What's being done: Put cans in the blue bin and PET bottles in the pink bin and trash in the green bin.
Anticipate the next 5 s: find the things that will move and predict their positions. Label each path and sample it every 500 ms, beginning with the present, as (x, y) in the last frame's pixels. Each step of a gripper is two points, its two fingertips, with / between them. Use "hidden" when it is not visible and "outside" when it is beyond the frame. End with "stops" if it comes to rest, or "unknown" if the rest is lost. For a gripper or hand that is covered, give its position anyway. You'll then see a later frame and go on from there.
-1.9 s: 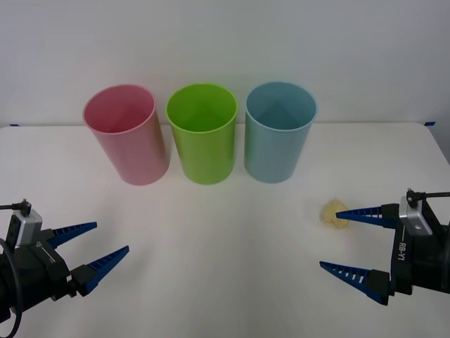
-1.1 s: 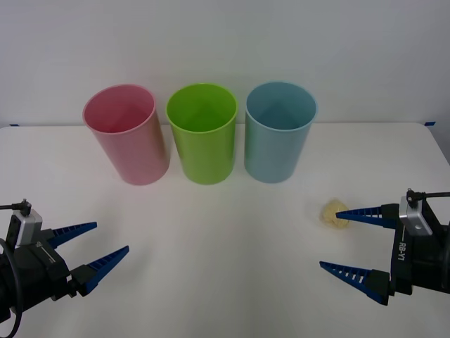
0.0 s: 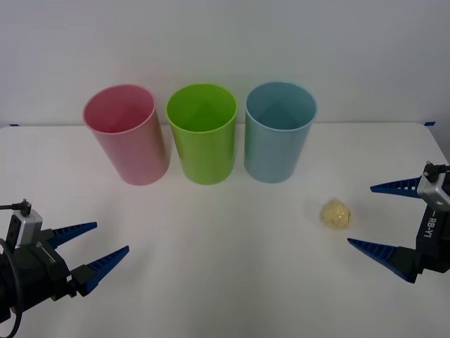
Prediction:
robot's right gripper: (353, 238)/(374, 191) (362, 226)/(385, 180) (356, 215)/(382, 174) (355, 207)/(383, 170) (354, 217)/(380, 183) (346, 220)/(372, 189) (339, 230)/(364, 201) (335, 232)/(360, 204) (326, 226)/(350, 200) (319, 226)/(343, 200) (319, 226)/(341, 202)

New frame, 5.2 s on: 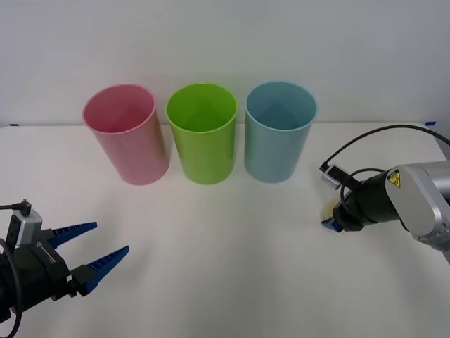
crumpled yellow tape ball: (336, 215) (334, 215) (332, 215) (319, 221) (289, 219) (284, 207) (301, 183) (297, 129) (249, 82) (211, 56) (189, 57)
robot's right gripper: (323, 222)/(337, 206) (331, 215)/(333, 213) (326, 212)/(328, 210) (309, 220)/(311, 218) (273, 216)/(274, 214) (266, 201)/(268, 199) (286, 178)/(288, 175) (281, 115)/(283, 112) (230, 70)/(232, 68) (193, 46)/(195, 45) (171, 51)/(174, 49)

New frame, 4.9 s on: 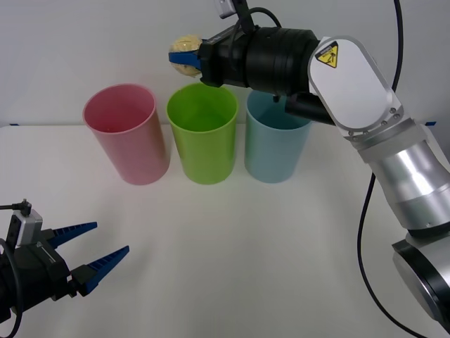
crumpled yellow tape ball: (189, 56) (185, 66) (195, 76) (203, 84) (202, 89) hidden hidden hidden hidden hidden hidden
robot's right gripper: (173, 50)/(176, 48) (171, 63)/(173, 62) (185, 75)/(187, 73) (191, 84)/(194, 83) (190, 89)/(192, 87) (177, 99)/(200, 77) (171, 97)/(201, 71) (181, 77)/(214, 52) (228, 104)/(257, 72) (276, 161)/(300, 121) (316, 222)/(335, 179)

